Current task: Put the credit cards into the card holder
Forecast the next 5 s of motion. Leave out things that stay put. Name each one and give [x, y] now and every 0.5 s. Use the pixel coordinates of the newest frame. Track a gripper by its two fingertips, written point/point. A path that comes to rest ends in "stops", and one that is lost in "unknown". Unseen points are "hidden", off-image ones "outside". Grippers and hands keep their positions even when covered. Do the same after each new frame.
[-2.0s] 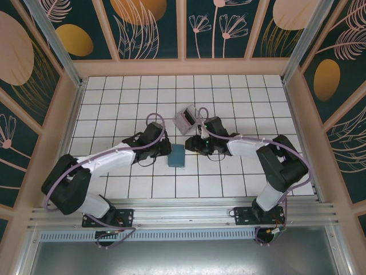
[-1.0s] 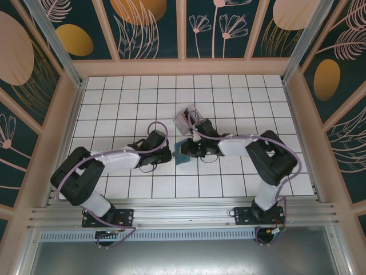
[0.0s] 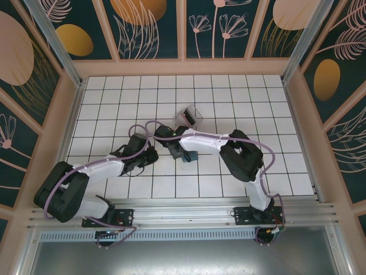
robot's left gripper: [155, 156]/[156, 156] [163, 153]/[164, 152] [177, 142]/[179, 142] [181, 144]/[183, 143] [184, 145]/[186, 145] [184, 145]/[186, 145] stops
robot's right gripper: [180, 151]/[191, 147] [186, 136]/[197, 135] [197, 146]/[205, 150] [192, 146]/[199, 150] [191, 146]/[197, 150] [194, 142]/[201, 146] [190, 141]/[195, 144] [190, 145]/[194, 146] [200, 137]/[204, 139] [193, 148]/[197, 151] [194, 149]/[198, 151]

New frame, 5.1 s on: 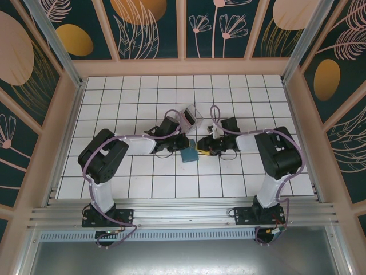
robot's left gripper: [187, 145]/[188, 145] [187, 145]/[188, 145] [187, 145]/[188, 145] [187, 145]/[188, 145] [187, 145]/[188, 145] [187, 145]/[188, 145] [186, 145]/[186, 145] [177, 140]/[178, 140] [179, 147]/[180, 146] [182, 148]/[184, 148] [183, 148]/[184, 148]
robot's right gripper: [196, 148]/[200, 151] [198, 143]/[202, 144] [194, 142]/[197, 143] [190, 146]/[193, 147] [190, 147]/[193, 147] [190, 148]/[193, 148] [190, 148]/[192, 148] [189, 148]/[191, 148] [193, 150]/[196, 150] [198, 147]/[201, 149] [194, 151]/[197, 152]

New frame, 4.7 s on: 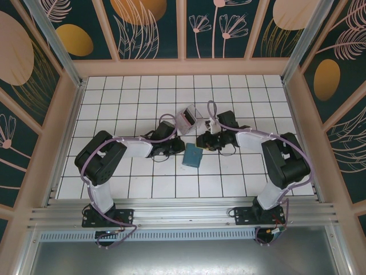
robot's left gripper: [182, 148]/[184, 148] [183, 148]/[184, 148] [183, 148]/[185, 147] [183, 151]/[185, 151] [183, 155]/[185, 155] [185, 156]/[187, 156] [190, 158]/[191, 158] [191, 162]/[191, 162] stops
robot's right gripper: [195, 145]/[199, 147] [192, 152]/[195, 153] [192, 152]/[196, 153] [192, 151]/[195, 152] [193, 152]/[196, 153] [195, 155]/[198, 156] [195, 155]/[198, 155] [197, 154]/[200, 155] [196, 155]/[200, 156] [195, 160]/[198, 161] [195, 158]/[198, 159]

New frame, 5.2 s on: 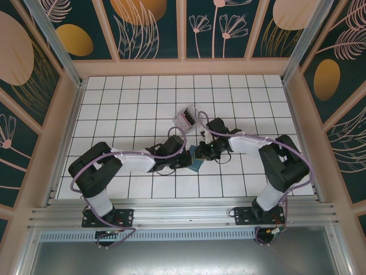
robot's left gripper: [190, 162]/[191, 162] [191, 162]/[191, 162] [191, 162]/[191, 162] [191, 162]/[191, 162] [191, 162]/[191, 162] [191, 162]/[192, 162] [191, 162]/[192, 162] [192, 163]/[192, 163] [193, 163]/[193, 163] [189, 161]/[190, 161] [163, 131]/[171, 130]
robot's right gripper: [196, 157]/[199, 158] [195, 156]/[197, 156] [196, 156]/[198, 156] [195, 154]/[197, 154] [196, 155]/[198, 155] [196, 155]/[198, 155] [196, 156]/[198, 156] [198, 159]/[199, 159] [199, 161]/[199, 161] [196, 162]/[198, 162] [198, 168]/[205, 168]

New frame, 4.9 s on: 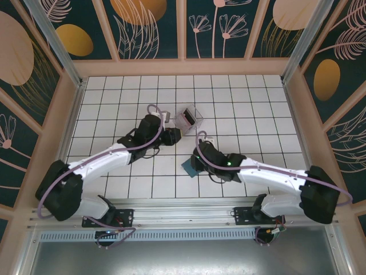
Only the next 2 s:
robot's left gripper: [174, 133]/[180, 133] [113, 135]/[131, 127] [82, 138]/[100, 124] [84, 136]/[103, 126] [95, 129]/[115, 124]
robot's right gripper: [194, 159]/[200, 159] [219, 150]/[230, 153] [253, 118]/[268, 125] [254, 121]/[272, 126] [248, 125]/[267, 128]

